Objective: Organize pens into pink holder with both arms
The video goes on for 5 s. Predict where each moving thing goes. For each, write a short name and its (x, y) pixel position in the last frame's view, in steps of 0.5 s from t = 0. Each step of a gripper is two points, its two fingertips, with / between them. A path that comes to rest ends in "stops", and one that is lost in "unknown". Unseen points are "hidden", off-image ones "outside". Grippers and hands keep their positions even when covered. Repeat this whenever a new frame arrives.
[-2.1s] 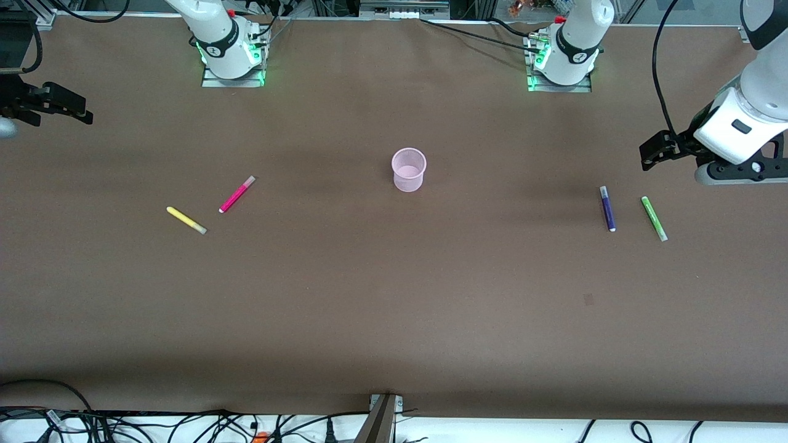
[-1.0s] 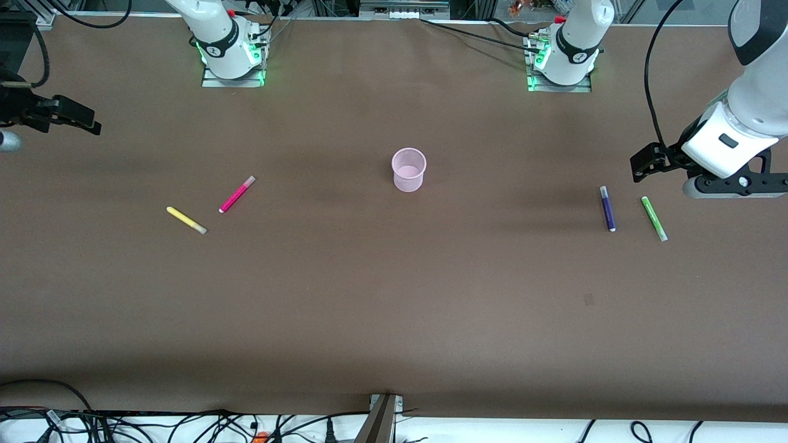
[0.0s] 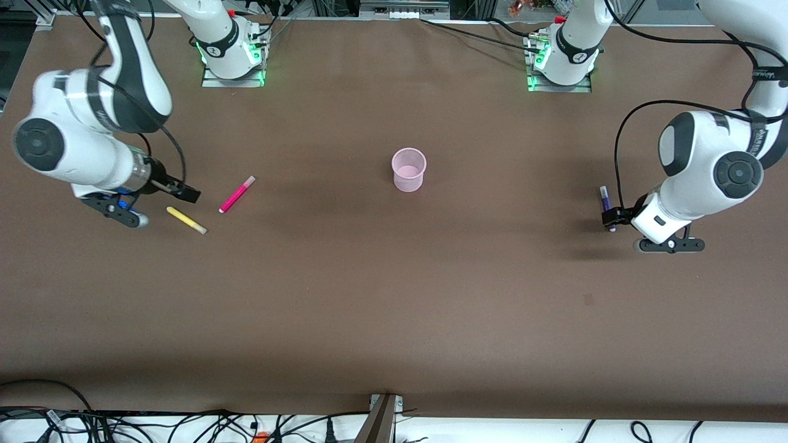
pink pen: (236, 194) (236, 194) (236, 194) (237, 195) (240, 198) (233, 191) (225, 178) (224, 176) (222, 174) (218, 171) (236, 161)
purple pen: (607, 208) (607, 208) (607, 208) (605, 209) (590, 199) (511, 173) (418, 155) (399, 167) (395, 172) hidden (408, 175)
robot's left gripper: (607, 223)/(643, 223) (599, 218)/(631, 218) (596, 223)/(614, 223) (603, 226)/(609, 226) (587, 217)/(594, 218) (496, 190)/(503, 192) (407, 153)/(412, 158) (389, 165)/(392, 172) (379, 167)/(381, 174) (377, 156)/(385, 179) (423, 148)/(434, 183)
robot's right gripper: (166, 178)/(197, 195) (193, 190)/(215, 204) (210, 199)/(229, 212) (222, 202)/(239, 213) (230, 207)/(234, 210) (222, 201)/(226, 204) (212, 187)/(217, 190) (213, 186)/(217, 190) (211, 187)/(215, 191) (204, 181)/(209, 184) (222, 171)/(227, 175)

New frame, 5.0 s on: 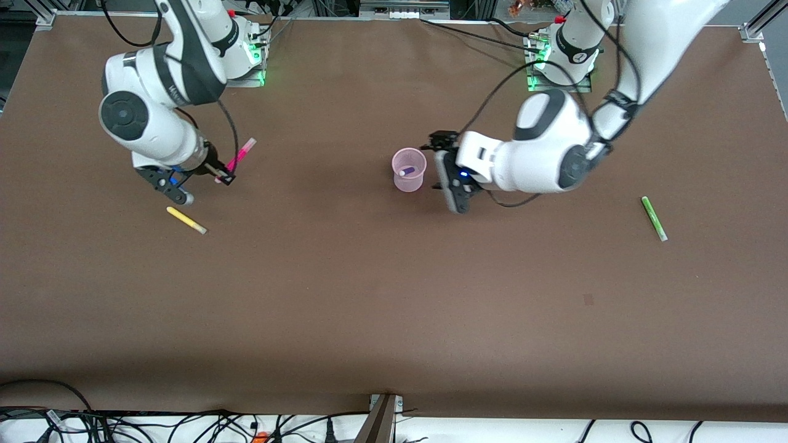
pink pen: (235, 161) (294, 144) (344, 145) (363, 153) (379, 161) (391, 165) (394, 164) (401, 168) (407, 173) stops
robot's left gripper: (422, 148)/(432, 183) (532, 157)/(550, 190) (633, 171)/(669, 200) (678, 183)/(729, 200) (666, 183)/(718, 188) (658, 183)/(708, 188) (652, 181)/(701, 186) (650, 180)/(700, 185) (639, 176)/(689, 183) stops
robot's right gripper: (222, 171)/(227, 175) (278, 153)/(282, 158) (327, 151)/(331, 156) (354, 167)/(358, 172) (371, 168)/(375, 172) (376, 165)/(380, 170) (380, 161)/(384, 166) (380, 160)/(389, 173) (356, 155)/(377, 184) (235, 153)/(272, 179) (123, 163)/(169, 170)

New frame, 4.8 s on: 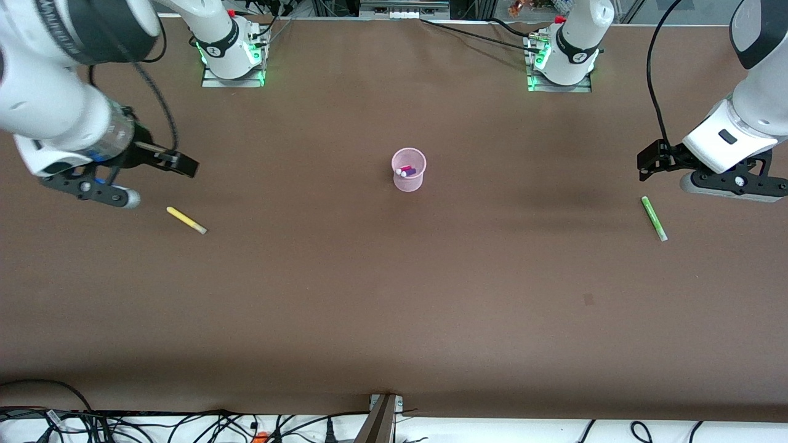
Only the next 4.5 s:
robot's left gripper: (642, 176)/(693, 183) (642, 172)/(692, 179) (646, 171)/(696, 177) (647, 169)/(698, 175) (652, 169)/(705, 175) stops
robot's right gripper: (144, 159)/(189, 172) (102, 167)/(148, 168) (95, 173)/(142, 174) (94, 177)/(138, 177) (88, 172)/(132, 173) (78, 170)/(123, 172) (44, 150)/(92, 157) (46, 140)/(94, 146) (51, 135)/(98, 142) (64, 139)/(110, 144)

